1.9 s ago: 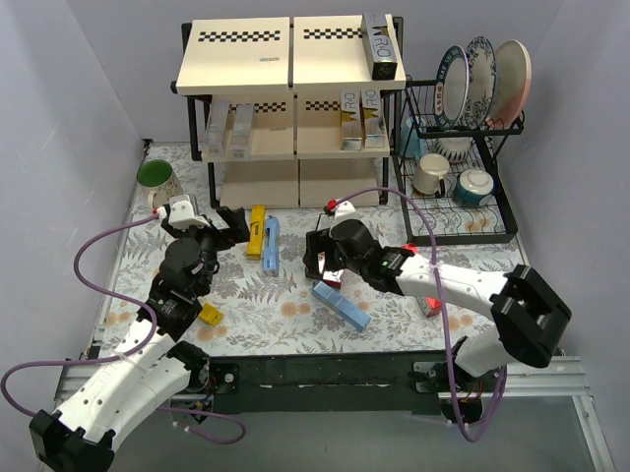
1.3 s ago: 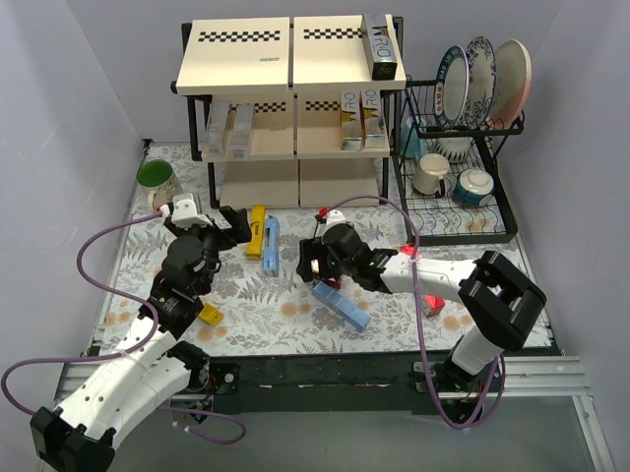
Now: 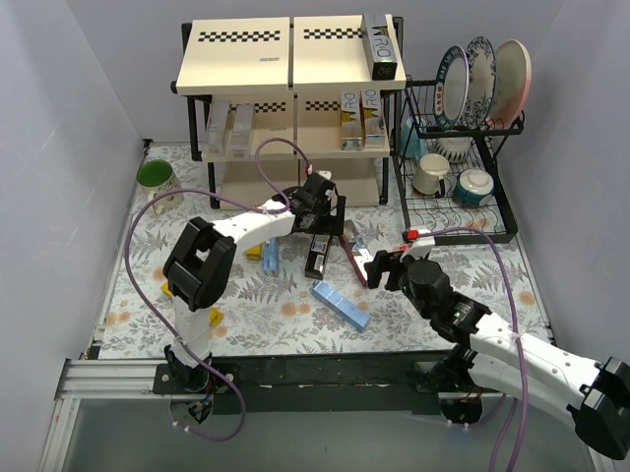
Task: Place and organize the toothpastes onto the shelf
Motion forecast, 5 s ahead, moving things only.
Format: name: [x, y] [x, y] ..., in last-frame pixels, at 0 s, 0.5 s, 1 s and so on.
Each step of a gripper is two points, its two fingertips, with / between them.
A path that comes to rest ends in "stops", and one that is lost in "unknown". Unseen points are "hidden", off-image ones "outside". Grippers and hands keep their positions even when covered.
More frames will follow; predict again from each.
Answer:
black R&O toothpaste box: [321, 246] [312, 238] [303, 230] [297, 226] [297, 221] [295, 218] [295, 216] [303, 249] [310, 241] [317, 187] [322, 90]
robot's left gripper: [309, 229]/[339, 231] [318, 238]/[329, 239] [300, 218]/[313, 216] [293, 214]/[300, 209] [297, 207]/[301, 204] [296, 207]/[300, 206] [274, 205]/[291, 204] [277, 211]/[298, 201] [263, 220]/[285, 206] [213, 206]/[248, 199] [197, 212]/[234, 205]
robot's right gripper: [365, 263]/[395, 258] [361, 266]/[389, 260] [336, 270]/[359, 259] [317, 261]/[330, 245] [306, 258]/[313, 242] [303, 259]/[305, 247] [302, 254]/[309, 241] [308, 247]/[319, 235] [310, 248]/[321, 236] [310, 189]/[325, 172] [323, 96]/[348, 77]

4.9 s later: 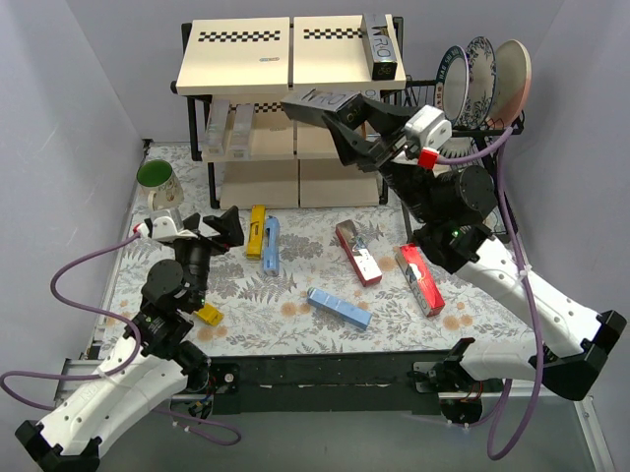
black R&O toothpaste box: [322, 107] [319, 63] [330, 57] [340, 56] [338, 50] [333, 51] stops
robot's left gripper: [198, 212]/[235, 205] [190, 212]/[228, 203] [184, 212]/[222, 202] [187, 212]/[225, 203] [191, 213]/[229, 204] [193, 213]/[231, 204] [195, 213]/[233, 205] stops
robot's right gripper: [325, 111]/[348, 91] [307, 58]/[335, 45] [313, 55]/[339, 48] [327, 60]/[351, 54] [323, 62]/[352, 53] [334, 62]/[358, 54] [342, 52]/[363, 44] [329, 52]/[358, 39] [334, 60]/[363, 47] [333, 67]/[359, 55] [339, 62]/[353, 56]

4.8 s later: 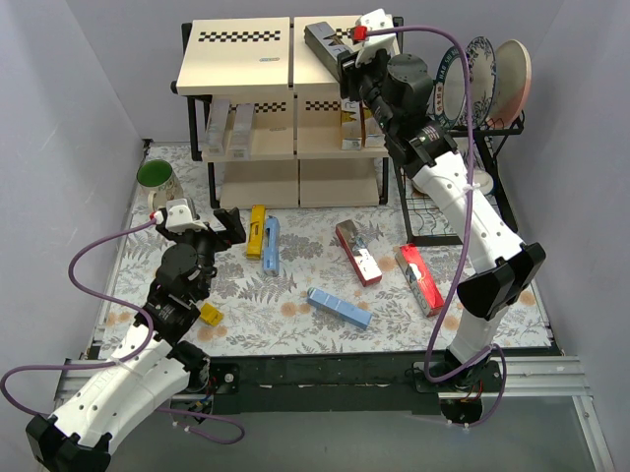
black R&O toothpaste box: [329, 51] [333, 49] [335, 48] stops
robot's right gripper: [337, 64]/[356, 56] [339, 61]/[354, 56] [344, 59]/[357, 55] [342, 58]/[356, 56] [332, 56]/[350, 53] [359, 39]/[399, 30] [337, 65]/[377, 48] [335, 71]/[372, 58] [332, 66]/[368, 54] [331, 64]/[364, 53] [328, 67]/[358, 55]

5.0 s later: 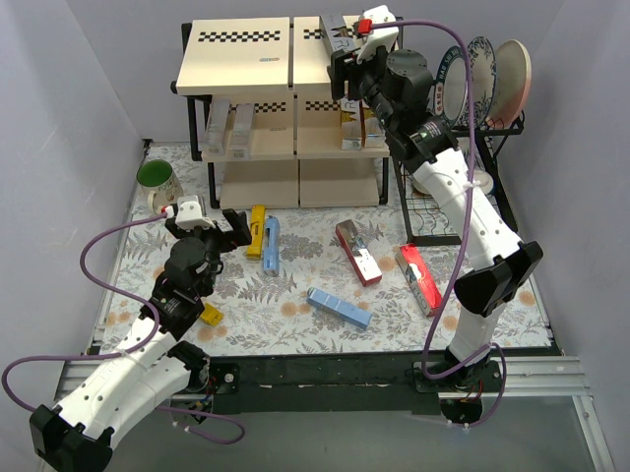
robot's right gripper: [328, 67]/[358, 55] [324, 69]/[354, 57] [339, 70]/[371, 58] [372, 52]/[408, 44] [360, 61]/[393, 53] [363, 61]/[386, 55] [357, 63]/[380, 58] [354, 65]/[378, 61] [355, 67]/[380, 61] [354, 67]/[384, 61] [362, 68]/[399, 60]

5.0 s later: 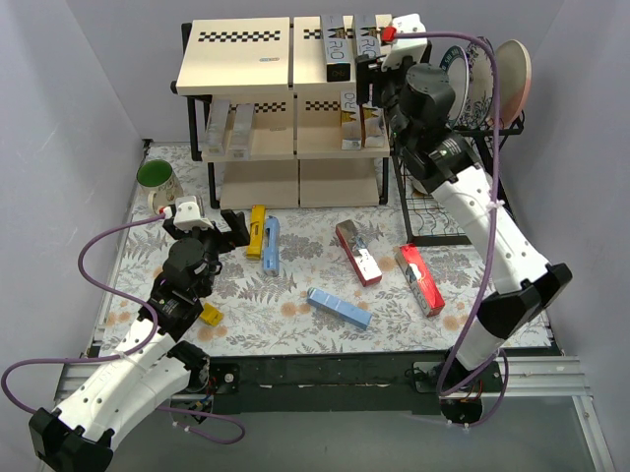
light blue toothpaste box: [271, 245] [271, 245] [271, 245] [271, 245] [271, 245] [271, 245] [271, 245] [277, 245] [299, 246] stops
yellow toothpaste box: [256, 232] [256, 232] [256, 232] [256, 232] [256, 232] [256, 232] [255, 233] [262, 240] [290, 260] stops
robot's left gripper: [204, 218]/[242, 212] [212, 220]/[249, 215] [229, 243]/[262, 233] [231, 254]/[262, 239] [222, 253]/[250, 235] [228, 244]/[256, 232] [238, 244]/[263, 239] [253, 260]/[265, 257] [291, 283]/[315, 274] [258, 243]/[286, 227] [212, 227]/[245, 217]
robot's right gripper: [362, 68]/[399, 60] [368, 153]/[405, 139] [366, 246]/[395, 233] [353, 266]/[376, 253] [348, 262]/[370, 249] [350, 260]/[373, 248] [350, 260]/[373, 248] [351, 263]/[373, 250] [340, 283]/[359, 265] [319, 297]/[337, 276] [297, 290]/[317, 271]

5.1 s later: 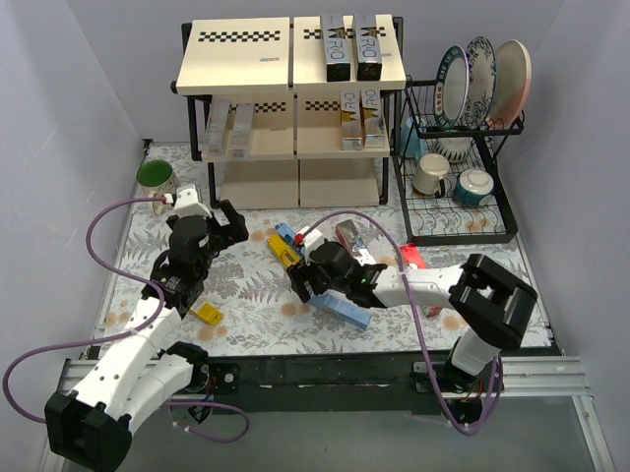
yellow toothpaste box: [289, 260] [289, 260] [292, 272] [297, 278] [306, 282] [305, 288] [307, 291] [302, 269] [293, 232] [267, 134] [246, 72]
robot's left gripper: [207, 226]/[242, 216] [209, 224]/[244, 218] [235, 226]/[268, 236] [268, 236]/[287, 268] [273, 253]/[285, 291] [283, 262]/[287, 300] [287, 281]/[288, 297] [287, 280]/[288, 294] [274, 247]/[282, 257] [247, 151]/[261, 157] [213, 89]/[229, 91]
robot's right gripper: [292, 286]/[313, 268] [290, 285]/[308, 271] [306, 293]/[313, 282] [320, 297]/[324, 283] [331, 301]/[333, 286] [330, 306]/[332, 290] [331, 308]/[332, 292] [330, 313]/[334, 278] [338, 277]/[356, 240] [339, 271]/[359, 235] [335, 281]/[352, 246]

